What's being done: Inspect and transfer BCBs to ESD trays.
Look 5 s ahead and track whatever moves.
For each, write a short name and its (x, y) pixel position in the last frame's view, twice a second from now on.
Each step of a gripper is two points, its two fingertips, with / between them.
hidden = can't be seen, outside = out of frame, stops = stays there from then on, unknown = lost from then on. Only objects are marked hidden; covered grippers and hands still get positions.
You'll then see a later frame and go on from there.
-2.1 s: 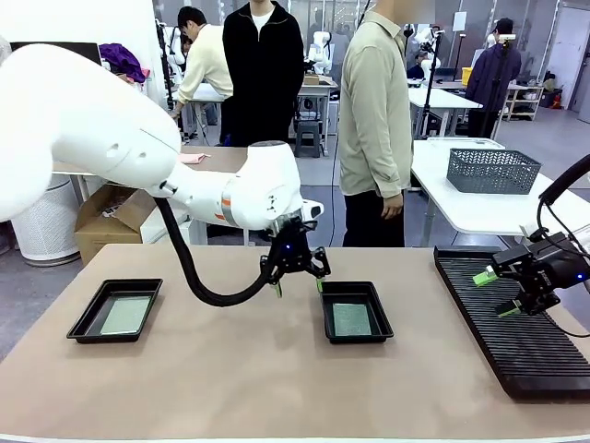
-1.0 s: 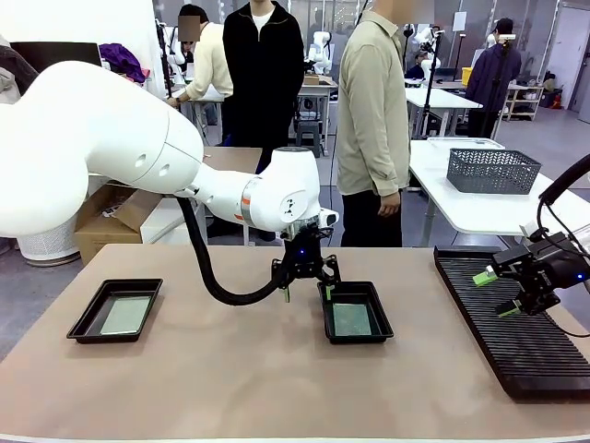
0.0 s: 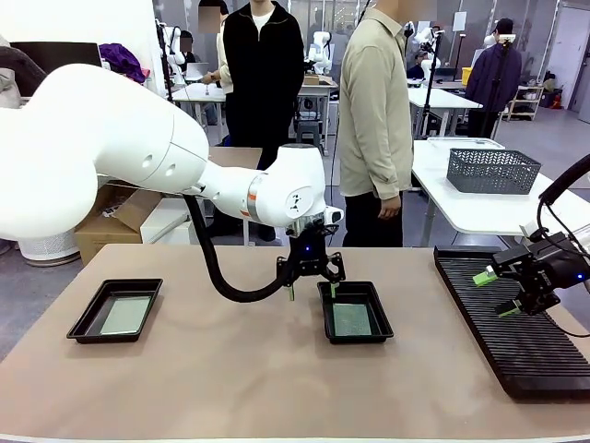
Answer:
robot's left gripper: (333, 296)/(295, 298) (335, 305)/(299, 307) (335, 308)/(305, 309) (330, 308)/(306, 308) (327, 308)/(310, 308) (325, 308)/(314, 308) (322, 307)/(318, 308) stops

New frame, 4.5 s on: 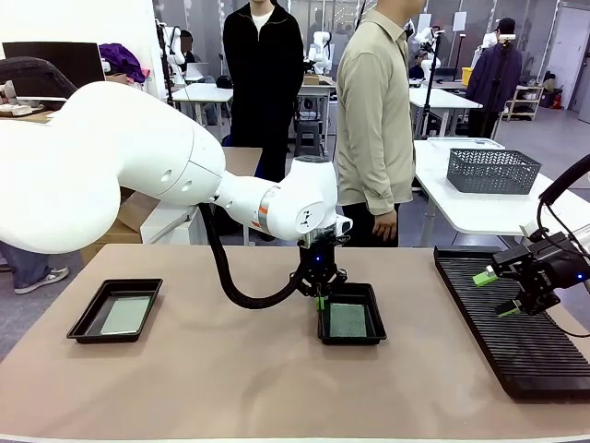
black tray with green circuit board: (350, 314) (350, 313) (350, 313) (328, 314) (299, 315) (267, 317) (236, 315) (209, 311) (197, 306) stops
robot's left gripper: (321, 307)/(320, 307) (321, 307)/(320, 307) (322, 304)/(321, 304) (305, 299)/(304, 299) (276, 303)/(275, 303) (243, 305)/(242, 305) (210, 304)/(208, 304) (186, 301)/(184, 302) (176, 298)/(175, 298) stops

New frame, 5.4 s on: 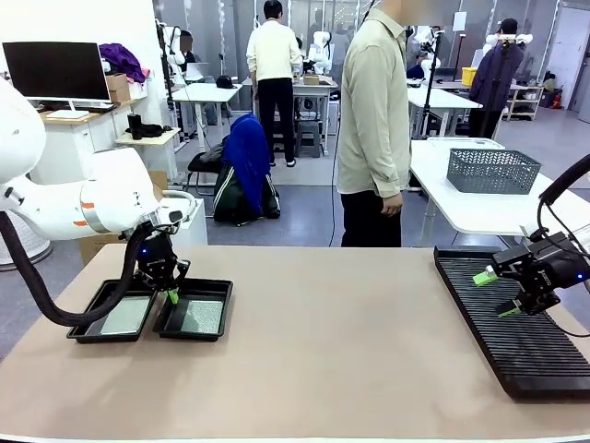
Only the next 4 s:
robot's left gripper: (174, 302)/(172, 302) (173, 303)/(172, 303) (178, 304)/(168, 305) (180, 298)/(167, 300) (181, 291)/(161, 293) (188, 283)/(150, 286) (187, 279)/(147, 282) stops

